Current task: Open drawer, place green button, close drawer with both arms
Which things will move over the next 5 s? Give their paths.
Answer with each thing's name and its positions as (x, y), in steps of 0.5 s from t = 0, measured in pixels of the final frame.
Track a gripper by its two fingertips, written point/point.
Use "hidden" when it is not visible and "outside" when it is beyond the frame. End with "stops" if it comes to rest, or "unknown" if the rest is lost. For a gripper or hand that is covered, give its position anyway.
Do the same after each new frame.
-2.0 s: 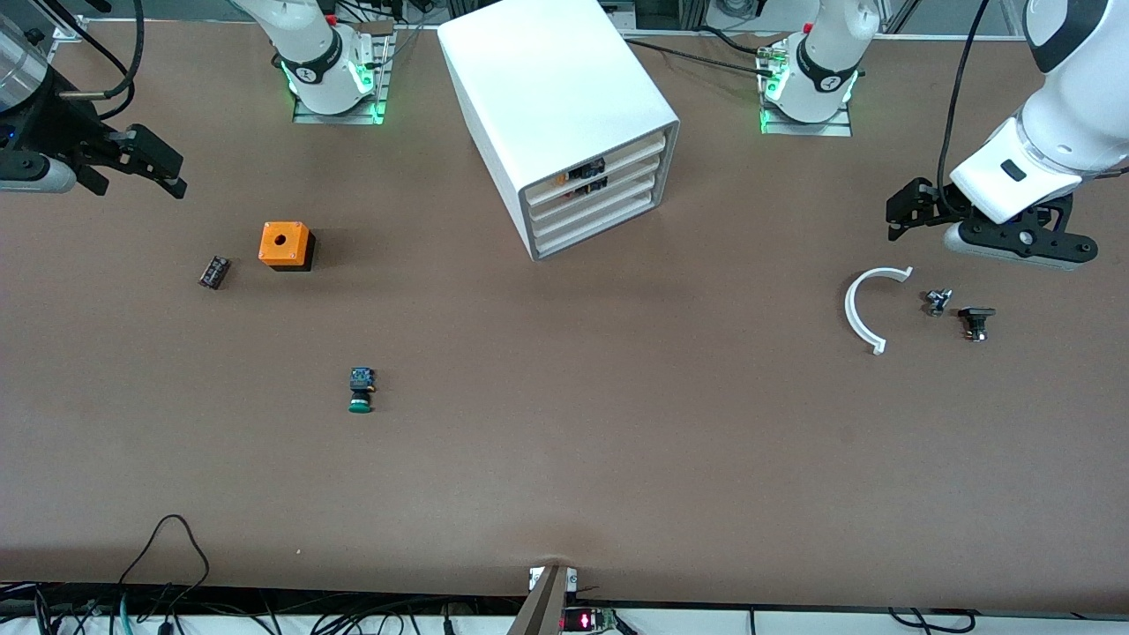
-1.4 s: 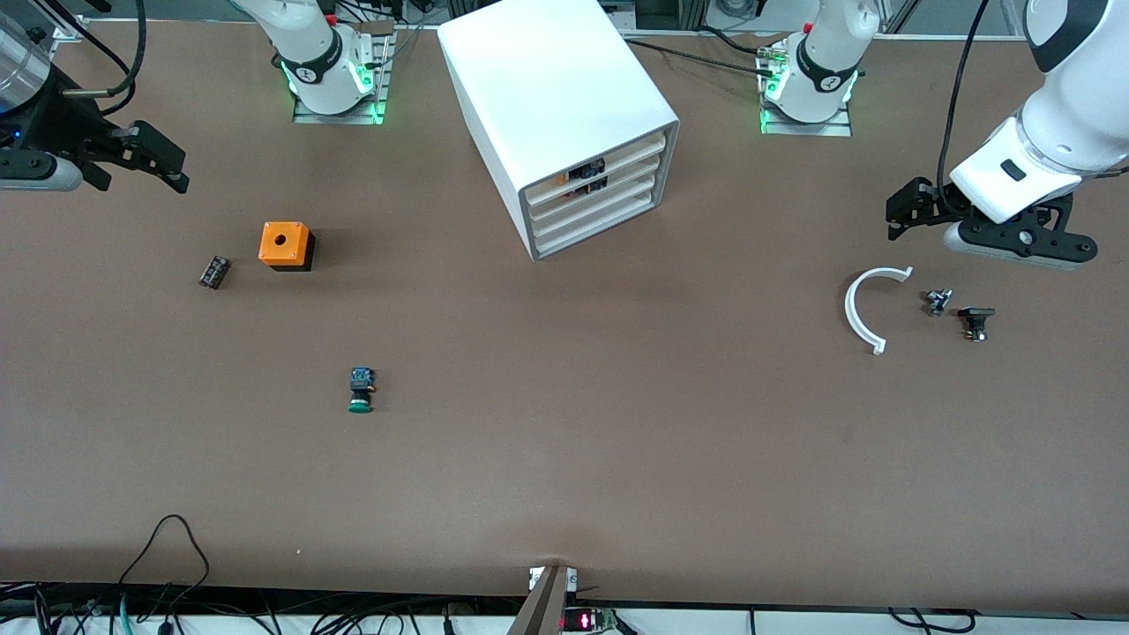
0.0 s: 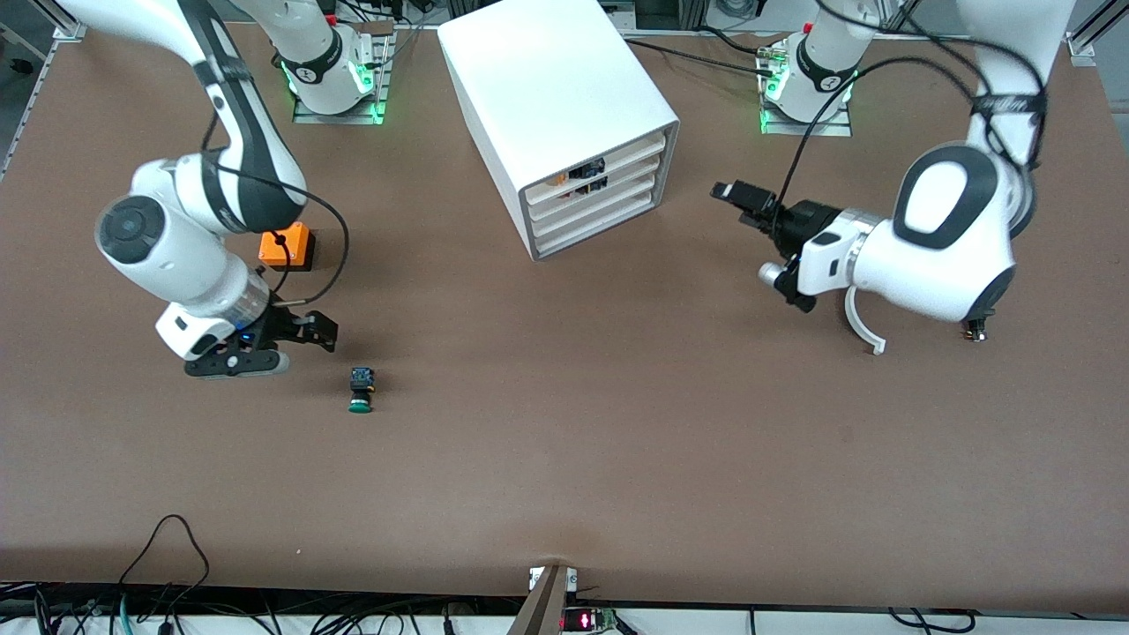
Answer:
green button: (362, 390) (362, 390) (362, 390) (362, 390) (363, 393) (375, 392) (421, 380) (477, 355) (503, 340) (525, 329) (568, 309)
white drawer: (571, 176) (571, 176) (571, 176) (571, 176) (571, 176) (571, 176) (571, 176) (582, 190) (609, 224) (613, 238) (614, 240)
robot's left gripper: (713, 191)/(739, 215) (678, 217)/(681, 246) (667, 196)/(668, 225) (646, 192)/(646, 220) (633, 190)/(634, 211) (628, 194)/(628, 200) (628, 194)/(628, 199) (635, 203)/(635, 207) (674, 252)/(675, 256) (679, 275)/(681, 285) (701, 272)/(707, 300)
robot's right gripper: (276, 352)/(329, 348) (329, 374)/(375, 368) (345, 380)/(379, 375) (353, 382)/(372, 378) (351, 383)/(372, 382) (366, 372)/(387, 377) (420, 361)/(441, 370) (495, 326)/(514, 338) (513, 316)/(531, 330) (529, 309)/(546, 324) (577, 293)/(592, 309)

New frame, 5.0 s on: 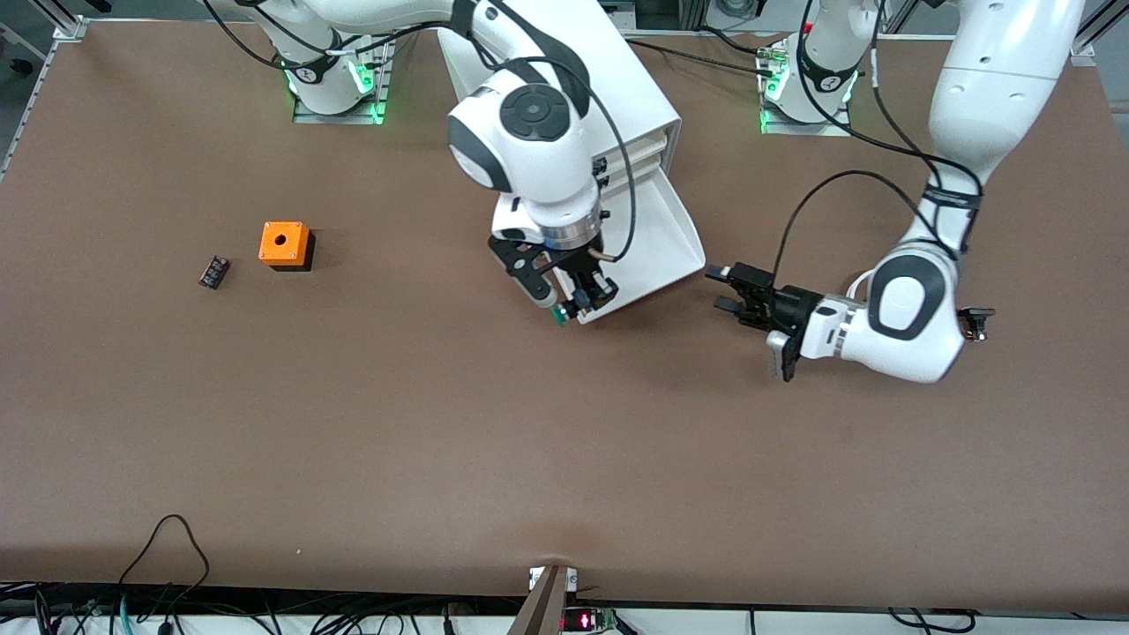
green button: (571, 307) (596, 296) (620, 285) (630, 280) stops
robot's left gripper: (705, 272)/(712, 300) (759, 254)/(779, 280) (822, 263)/(864, 283) (860, 288)/(925, 305) (875, 314)/(942, 328) (853, 290)/(917, 300) (842, 279)/(903, 277) (780, 293)/(834, 280) (716, 309)/(762, 297) (662, 311)/(705, 300) (643, 306)/(684, 293)
robot's right gripper: (581, 291)/(596, 307) (618, 267)/(631, 284) (636, 269)/(646, 285) (641, 267)/(650, 283) (640, 266)/(650, 284) (633, 257)/(653, 294) (615, 282)/(634, 323) (557, 305)/(584, 349) (452, 322)/(494, 360) (336, 340)/(391, 364) (252, 329)/(315, 342)

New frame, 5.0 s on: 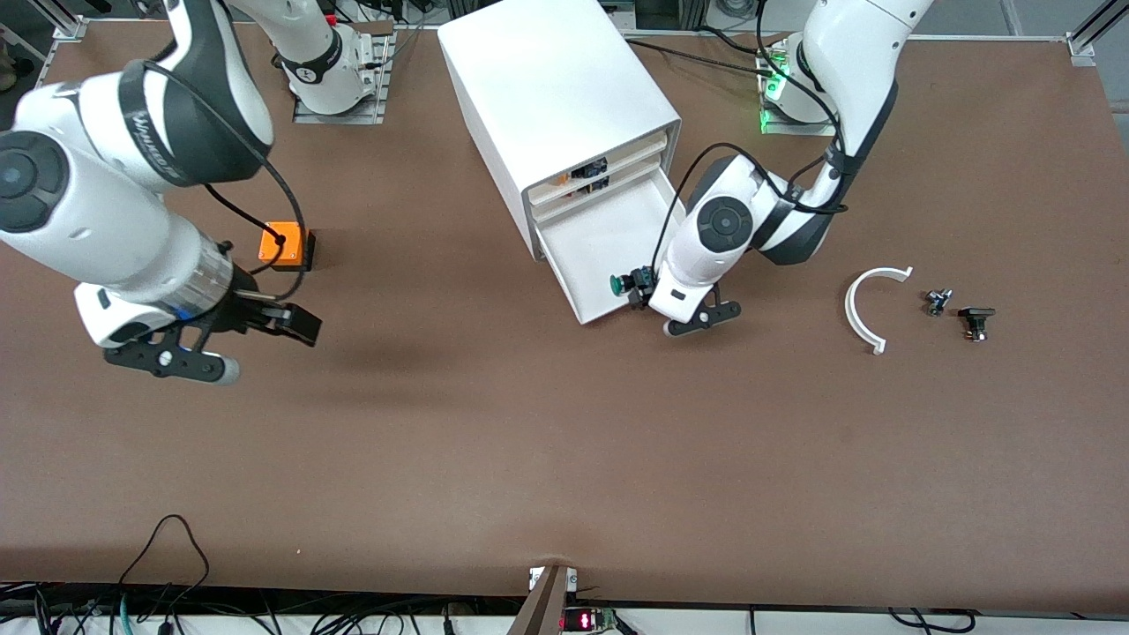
green button: (633, 280) (620, 259) (605, 225) (600, 215) hidden hidden hidden hidden hidden hidden hidden
white drawer: (614, 240) (601, 219) (582, 187) (573, 178) stops
robot's left gripper: (641, 304)/(682, 291) (626, 282)/(668, 268) (612, 244)/(655, 231) (602, 230)/(645, 217) (596, 218)/(638, 204) (606, 234)/(649, 220) (700, 277)/(756, 273) (824, 300)/(891, 301) (935, 258)/(1010, 261) (928, 244)/(1002, 247) (945, 236)/(1018, 238)
robot's right gripper: (246, 327)/(309, 339) (154, 283)/(220, 288) (116, 230)/(184, 232) (114, 208)/(185, 209) (102, 214)/(175, 216) (80, 233)/(156, 236) (88, 221)/(162, 224) (98, 205)/(170, 208) stops

